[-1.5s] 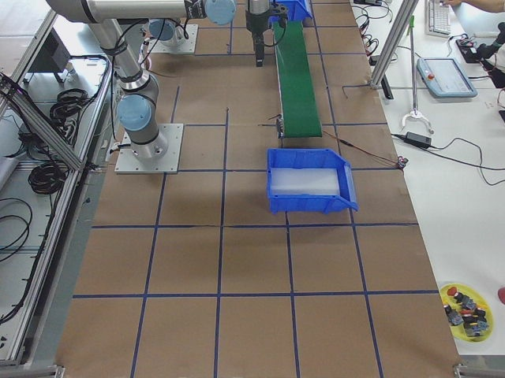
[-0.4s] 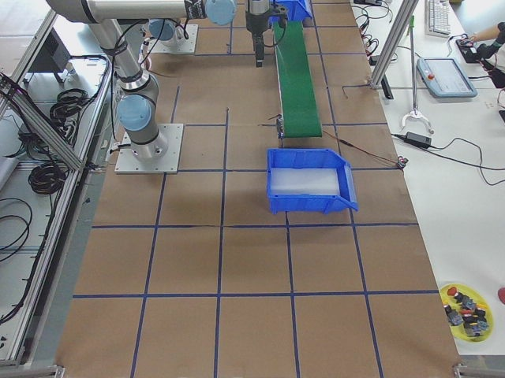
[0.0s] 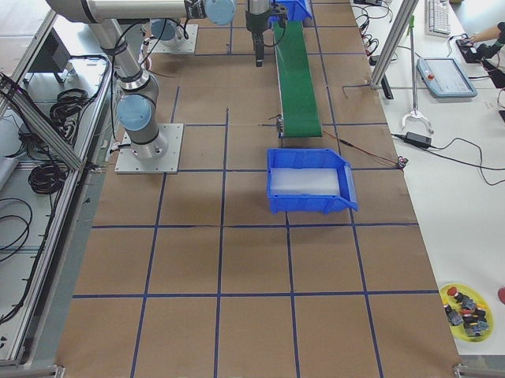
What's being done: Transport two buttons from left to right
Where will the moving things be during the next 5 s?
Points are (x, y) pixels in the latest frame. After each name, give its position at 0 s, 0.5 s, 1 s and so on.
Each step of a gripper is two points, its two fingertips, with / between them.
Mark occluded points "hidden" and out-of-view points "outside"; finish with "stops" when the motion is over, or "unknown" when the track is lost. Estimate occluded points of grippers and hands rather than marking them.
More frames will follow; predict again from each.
robot's left gripper: outside outside outside outside outside outside/(270, 2) (267, 3)/(268, 11) (266, 8)/(266, 15) (266, 10)/(266, 15) (267, 7)/(268, 10) outside

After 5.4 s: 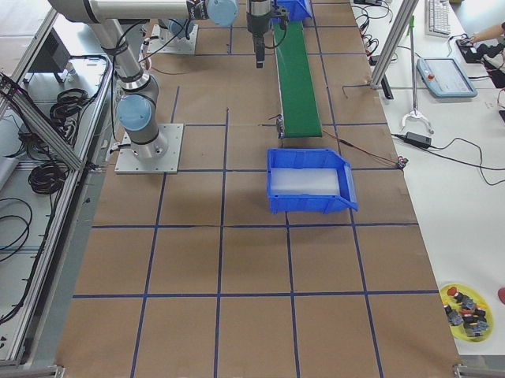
yellow-capped push button: hidden hidden hidden (292, 17) (292, 21) (291, 28) (291, 32) (292, 35) (292, 37) (293, 40) (293, 42)
robot's left gripper: outside outside (292, 3)/(292, 7) (290, 19)/(290, 23) (290, 29)/(290, 33) (290, 29)/(289, 34) (294, 16)/(293, 26) outside/(295, 3) outside outside outside

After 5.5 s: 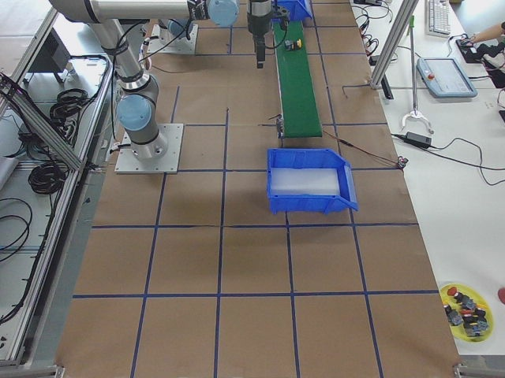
yellow-capped push button: (293, 45) (293, 47) (293, 50) (294, 52) (294, 55) (295, 58) (295, 61) (296, 64) (296, 67) (297, 70) (297, 73)
robot's left gripper: outside outside (284, 0)/(284, 8) (285, 5)/(284, 13) (285, 8)/(285, 14) (286, 7)/(286, 11) outside outside outside/(291, 3) (289, 14)/(290, 18) (290, 18)/(290, 23)

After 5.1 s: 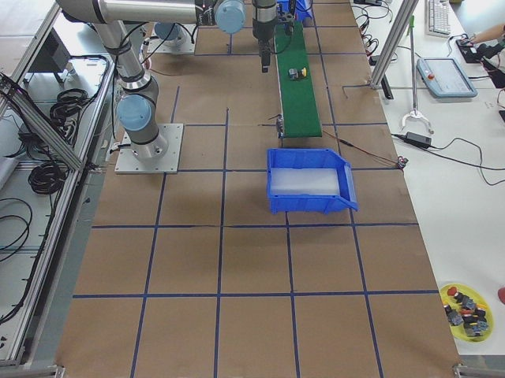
yellow-capped push button: (297, 74) (298, 77) (298, 80) (299, 83) (300, 86) (300, 90) (300, 94) (301, 97) (302, 101) (303, 105) (308, 104)
robot's left gripper: (290, 19)/(290, 24) (288, 25)/(288, 29) (290, 23)/(290, 29) (293, 13)/(293, 23) (291, 1)/(291, 11) outside outside stops
robot's right gripper: (263, 58)/(266, 72) (280, 65)/(282, 79) (286, 69)/(288, 83) (288, 69)/(290, 84) (289, 72)/(290, 86) (290, 72)/(292, 86) (298, 73)/(300, 88) (298, 82)/(299, 96) (298, 92)/(299, 106) (298, 97)/(299, 111) (302, 102)/(302, 109)

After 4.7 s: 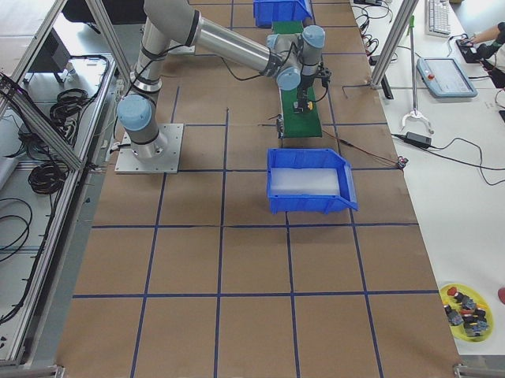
yellow-capped push button: (303, 106) (310, 103) (314, 106) (316, 117) (305, 152) (294, 177) (287, 181) stops
red-capped push button: hidden hidden hidden hidden hidden (295, 62) (295, 65) hidden hidden hidden (297, 78)
robot's right gripper: (299, 98)/(299, 111) (304, 102)/(305, 108) (313, 99)/(314, 105) (311, 129)/(312, 137) (299, 161)/(300, 170) (291, 175)/(291, 184) (283, 178)/(283, 186) (284, 176)/(284, 188) (301, 160)/(302, 181) (326, 111)/(331, 130) (323, 70)/(326, 88)

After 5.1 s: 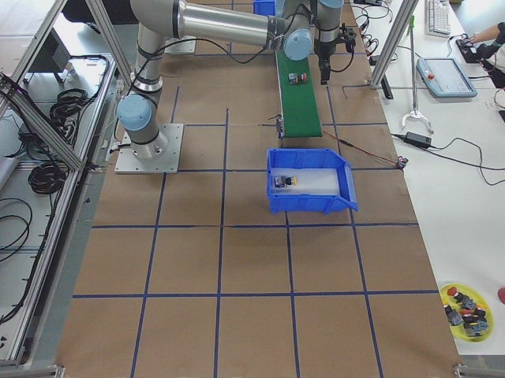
red-capped push button: (297, 78) (298, 81) (299, 84) (299, 88) (299, 91) (300, 94) (301, 98) (302, 99) (304, 99) (309, 103) (322, 111)
robot's right gripper: (322, 67)/(324, 84) (321, 61)/(324, 75) (315, 74)/(316, 88) (308, 82)/(309, 97) (307, 83)/(307, 99) (307, 85)/(306, 101) (304, 87)/(304, 102) (300, 92)/(299, 107) (300, 102)/(300, 108) (311, 98)/(311, 105) (322, 117)/(323, 126)

